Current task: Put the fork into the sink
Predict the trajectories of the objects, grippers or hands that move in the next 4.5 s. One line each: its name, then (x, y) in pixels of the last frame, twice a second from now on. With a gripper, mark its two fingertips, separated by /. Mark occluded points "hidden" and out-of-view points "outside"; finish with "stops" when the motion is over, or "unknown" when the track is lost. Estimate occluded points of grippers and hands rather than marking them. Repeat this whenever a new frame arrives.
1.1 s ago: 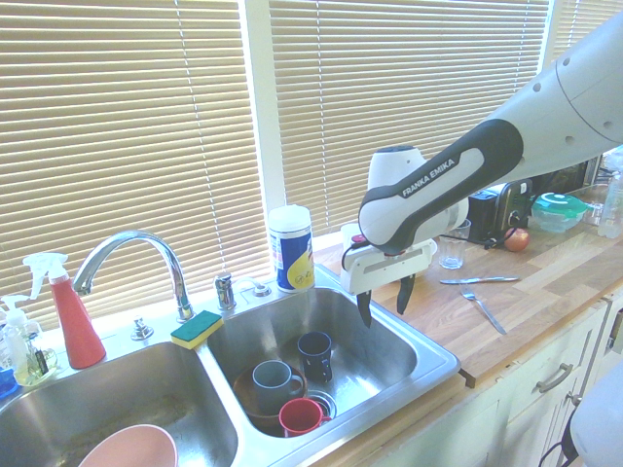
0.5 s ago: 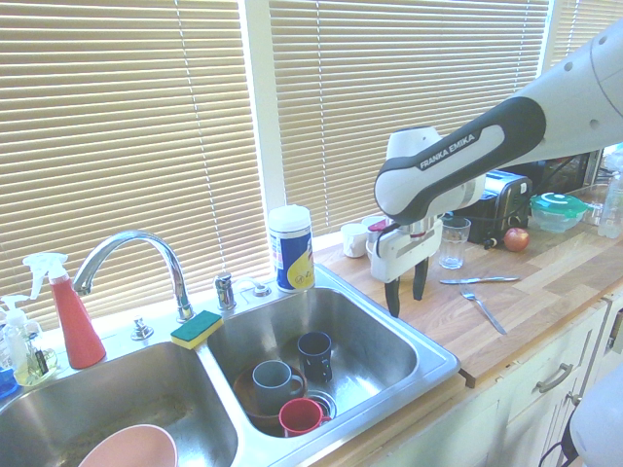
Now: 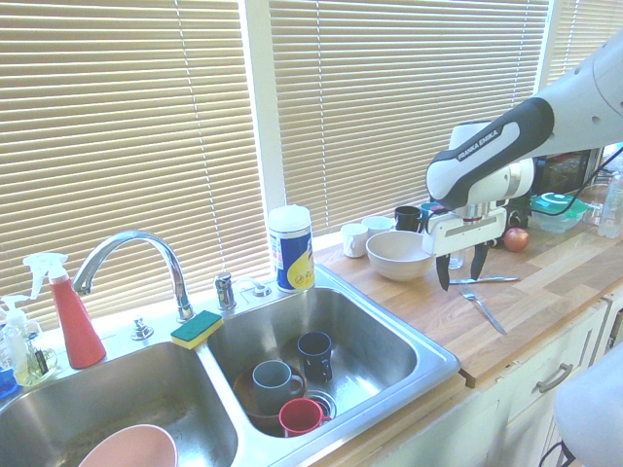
silver metal fork: (483, 309) (483, 309) (483, 309) (482, 309) (481, 309) (463, 290) (394, 279) (324, 320) (311, 359) (307, 375)
robot gripper: (446, 290)/(475, 279) (463, 296)/(495, 291) (464, 305)/(493, 301) (468, 307)/(486, 304) (475, 307)/(481, 306) (459, 289)/(464, 288) (391, 278)/(396, 277) (320, 319)/(325, 317) (306, 358)/(311, 356) (302, 374)/(308, 371)

